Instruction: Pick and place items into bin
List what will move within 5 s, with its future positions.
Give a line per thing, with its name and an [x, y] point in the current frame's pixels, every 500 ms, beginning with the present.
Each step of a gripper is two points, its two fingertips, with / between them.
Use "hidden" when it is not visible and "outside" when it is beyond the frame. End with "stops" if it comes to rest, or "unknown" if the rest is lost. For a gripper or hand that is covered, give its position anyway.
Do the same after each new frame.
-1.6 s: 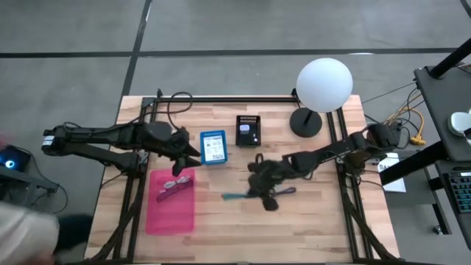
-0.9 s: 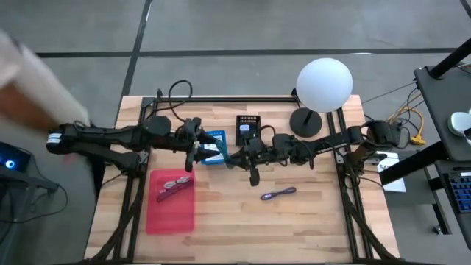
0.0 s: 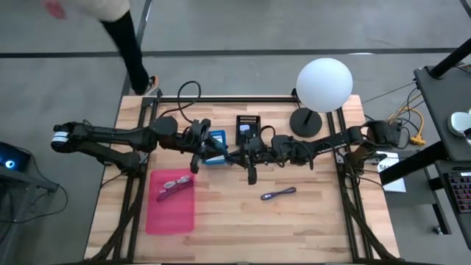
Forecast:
teal toothbrush: [222, 152] [211, 161] [198, 170] [182, 182] [170, 192] [175, 197] stops
purple toothbrush: [278, 194] [278, 194] [278, 194] [278, 194] [278, 194] [278, 194] [278, 194] [278, 194] [269, 194] [248, 189] [233, 159]
left gripper: [227, 151]/[226, 153] [215, 156]/[214, 159] [202, 165]/[202, 167] [187, 178]/[188, 180] [178, 185]/[180, 188] [194, 173]/[196, 180] [201, 164]/[202, 173] [201, 161]/[202, 170] [202, 162]/[203, 171] [205, 161]/[206, 170] [221, 154]/[219, 165]
right gripper: [224, 158]/[224, 160] [231, 163]/[231, 168] [235, 166]/[235, 173] [235, 166]/[235, 173] [239, 168]/[239, 175] [258, 177]/[258, 185] [269, 186]/[269, 193] [275, 192]/[273, 197] [269, 193]/[268, 195] [248, 189]/[248, 191] [233, 162]/[233, 164]

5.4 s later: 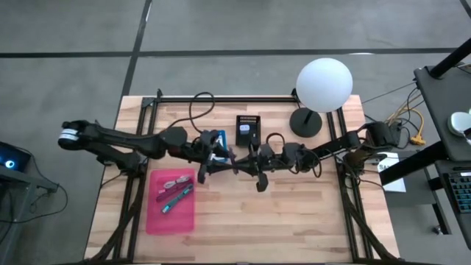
purple toothbrush: [233, 160] [233, 161] [213, 176] [187, 193] [172, 205] [177, 208] [182, 211] stops
left gripper: [235, 155]/[233, 167] [238, 158]/[236, 160] [219, 171]/[217, 174] [193, 187]/[194, 190] [180, 194]/[182, 197] [194, 183]/[194, 189] [207, 172]/[206, 180] [215, 159]/[215, 165] [210, 143]/[210, 145] [191, 140]/[191, 141] [177, 148]/[177, 150]
right gripper: [233, 163]/[233, 166] [232, 164]/[232, 166] [235, 168]/[234, 173] [241, 173]/[240, 179] [245, 177]/[244, 183] [245, 178]/[244, 183] [245, 179]/[244, 184] [244, 181]/[244, 184] [241, 181]/[241, 183] [237, 176]/[237, 178] [240, 173]/[240, 174]

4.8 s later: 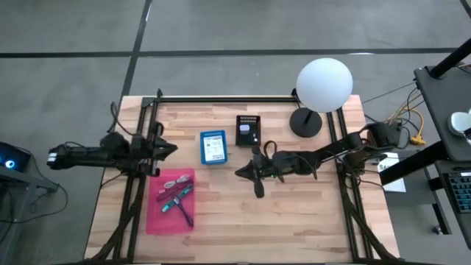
left gripper: [177, 147]/[177, 149] [176, 149]/[176, 151] [176, 150]/[176, 152] [180, 153]/[180, 155] [180, 154]/[180, 155] [181, 156]/[181, 158] [186, 156]/[186, 158] stops
right gripper: [235, 172]/[235, 174] [248, 174]/[248, 175] [284, 163]/[284, 165] [307, 161]/[307, 162] [304, 154]/[304, 155] [299, 155]/[299, 156] [297, 157]/[297, 158] [297, 154]/[297, 155] stops

